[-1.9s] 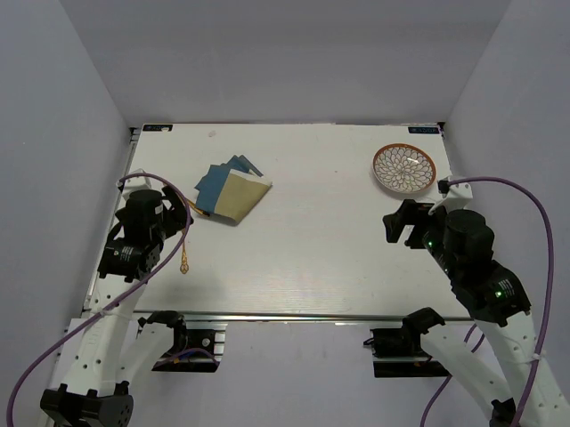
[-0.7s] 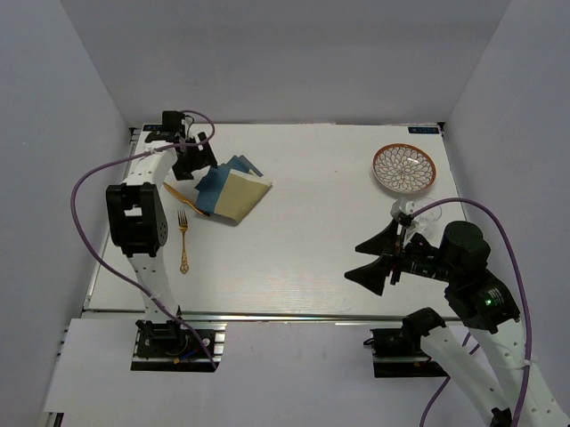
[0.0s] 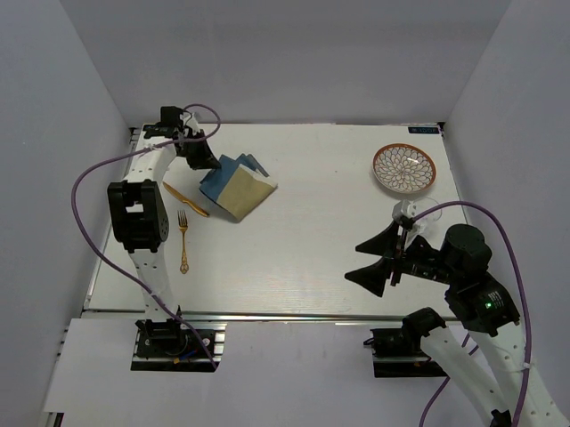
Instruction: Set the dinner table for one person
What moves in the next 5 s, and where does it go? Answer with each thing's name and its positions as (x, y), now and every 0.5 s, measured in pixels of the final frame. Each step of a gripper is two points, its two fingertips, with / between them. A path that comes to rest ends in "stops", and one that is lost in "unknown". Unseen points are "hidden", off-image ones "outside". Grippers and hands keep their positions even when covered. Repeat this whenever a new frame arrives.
blue and tan striped placemat: (238, 187) (244, 151) (261, 190) (265, 198) (265, 198) (265, 199) (268, 200) (273, 200) (275, 200) stops
robot's left gripper: (220, 166)/(220, 166) (247, 145)/(247, 145) (258, 228)/(282, 229) (203, 231)/(231, 217) (192, 241)/(220, 228) (193, 246)/(223, 235) (225, 251)/(248, 240) (244, 252)/(258, 242) (254, 248)/(268, 240) (254, 257)/(268, 249) (268, 248)/(268, 248)
robot's right gripper: (345, 272)/(355, 247) (347, 243)/(367, 231) (347, 239)/(368, 229) (313, 232)/(333, 230) (300, 226)/(314, 228) (300, 218)/(301, 218) (301, 211)/(301, 211) (307, 202)/(307, 202) (313, 201)/(313, 201) stops

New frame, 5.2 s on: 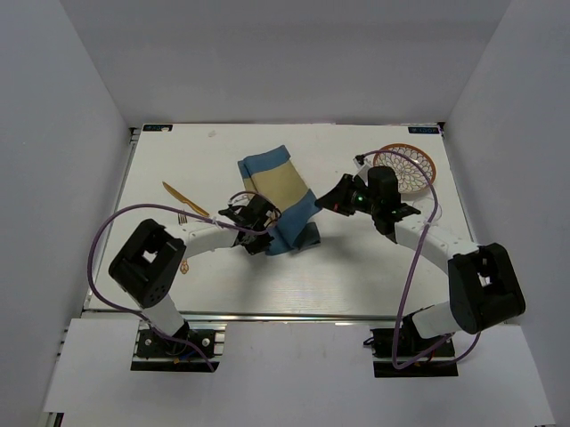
blue and tan striped placemat: (280, 200) (290, 196) (297, 209) (297, 216) (289, 245) (289, 244) (291, 238) (293, 204) (292, 181) stops
robot's left gripper: (266, 247)/(266, 247) (238, 187)/(238, 187) (217, 191)/(217, 191) (208, 193)/(208, 193) (193, 226)/(220, 209) (220, 250)/(248, 241) (232, 248)/(258, 241) (235, 207)/(259, 201) (233, 191)/(256, 183) (231, 189)/(254, 182) (227, 193)/(251, 186)
robot's right gripper: (317, 201)/(317, 201) (354, 191)/(354, 191) (374, 204)/(374, 204) (384, 202)/(384, 202) (366, 214)/(391, 219) (341, 248)/(365, 252) (333, 239)/(359, 241) (331, 205)/(356, 207) (330, 183)/(354, 184) stops

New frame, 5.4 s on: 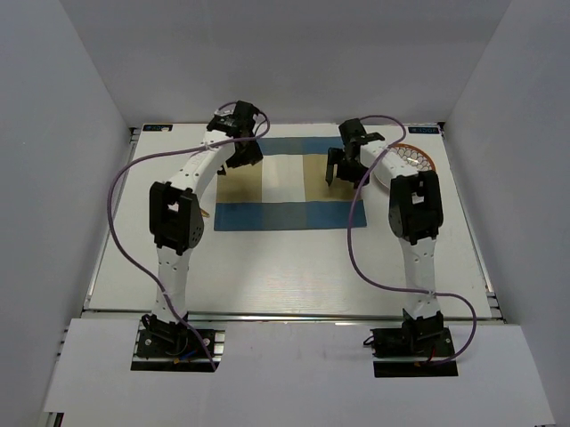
patterned plate with orange rim: (404, 168) (404, 168) (404, 168) (407, 168) (395, 162) (365, 152) (321, 160) (297, 170) (295, 173) stops
robot's left gripper: (224, 173)/(250, 164) (184, 192)/(215, 183) (176, 215)/(208, 208) (181, 212)/(213, 206) (182, 212)/(213, 206) (181, 213)/(212, 206) (161, 218)/(191, 204) stops
robot's right gripper: (331, 184)/(355, 186) (349, 166)/(376, 167) (367, 180)/(387, 178) (381, 175)/(385, 174) (382, 169)/(383, 169) (357, 158)/(358, 157) (289, 180)/(290, 178) (282, 181)/(282, 180) (280, 188)/(281, 187) (273, 195)/(287, 175) (277, 164)/(304, 152)

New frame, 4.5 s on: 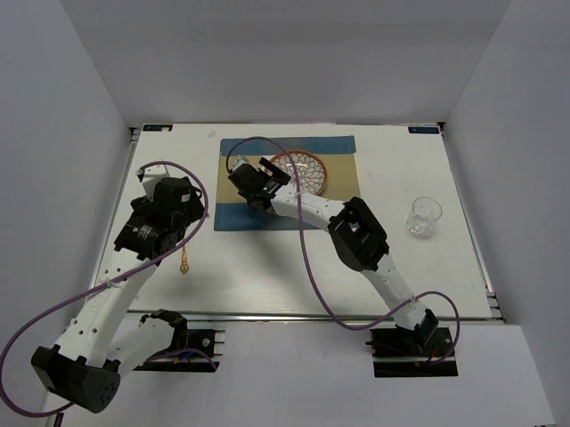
clear drinking glass: (424, 216) (424, 216) (424, 216) (424, 216) (416, 210) (368, 156) (342, 142) stops
robot's left gripper: (163, 218)/(193, 205) (160, 220)/(191, 206) (158, 223)/(188, 208) (159, 222)/(189, 209) (161, 221)/(191, 208) (162, 220)/(193, 207) (164, 218)/(195, 207) (165, 218)/(196, 207) (167, 219)/(197, 208) (178, 214)/(204, 198) (193, 219)/(210, 201)
robot's right gripper: (272, 194)/(286, 174) (284, 164)/(311, 153) (378, 184)/(409, 188) (403, 198)/(429, 207) (408, 210)/(408, 210) (356, 154)/(357, 154) (333, 141)/(334, 140) (330, 140)/(337, 139) (322, 115)/(346, 112) (326, 184)/(347, 181) (332, 234)/(350, 227)

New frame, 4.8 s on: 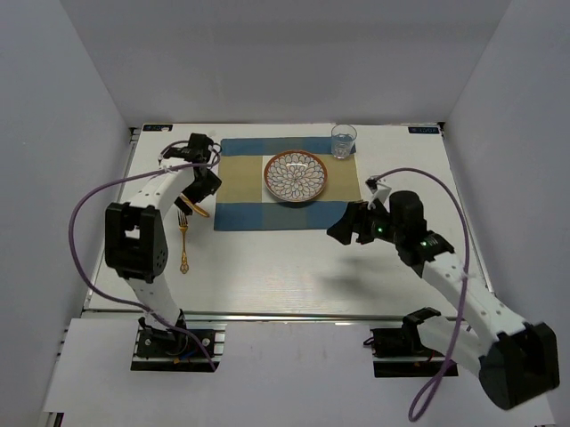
gold knife: (186, 199) (186, 199) (186, 199) (187, 200) (188, 194) (190, 178) (250, 176) (315, 189) (341, 194) (348, 196) (350, 197)
robot's left gripper: (190, 213)/(210, 195) (190, 220)/(206, 203) (186, 212)/(199, 198) (189, 210)/(195, 203) (193, 207)/(195, 204) (192, 194)/(195, 191) (242, 176)/(246, 174) (324, 197)/(328, 196) (339, 207)/(343, 206) (349, 206)/(352, 205) (350, 204)/(354, 203)
robot's right gripper: (328, 230)/(347, 226) (335, 241)/(353, 234) (336, 240)/(353, 234) (336, 240)/(352, 234) (339, 239)/(355, 232) (340, 238)/(356, 232) (349, 225)/(372, 221) (373, 206)/(401, 208) (378, 213)/(407, 217) (380, 218)/(409, 220) (382, 223)/(412, 226)

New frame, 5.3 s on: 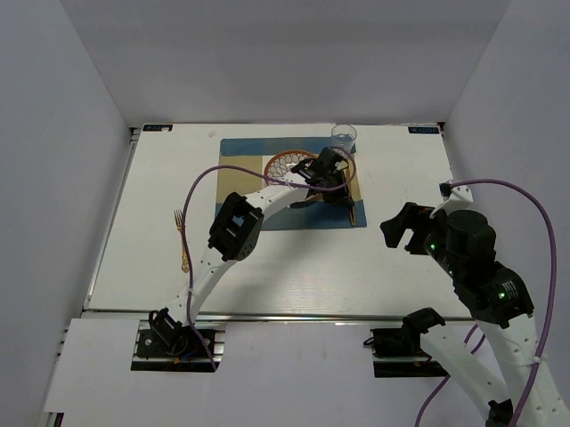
robot's left gripper: (350, 205)/(353, 204) (349, 203)/(353, 202) (350, 204)/(353, 203) (347, 203)/(357, 200) (336, 202)/(361, 195) (236, 172)/(261, 157) (169, 247)/(188, 228) (173, 252)/(188, 236) (177, 248)/(184, 241) (181, 247)/(181, 247) (184, 219)/(184, 219)
robot's right gripper: (382, 224)/(412, 226) (381, 226)/(411, 229) (381, 227)/(411, 229) (378, 227)/(408, 228) (378, 227)/(407, 228) (363, 232)/(389, 230) (353, 236)/(376, 233) (350, 234)/(371, 231) (352, 232)/(373, 230) (355, 232)/(376, 230) (357, 231)/(378, 229)

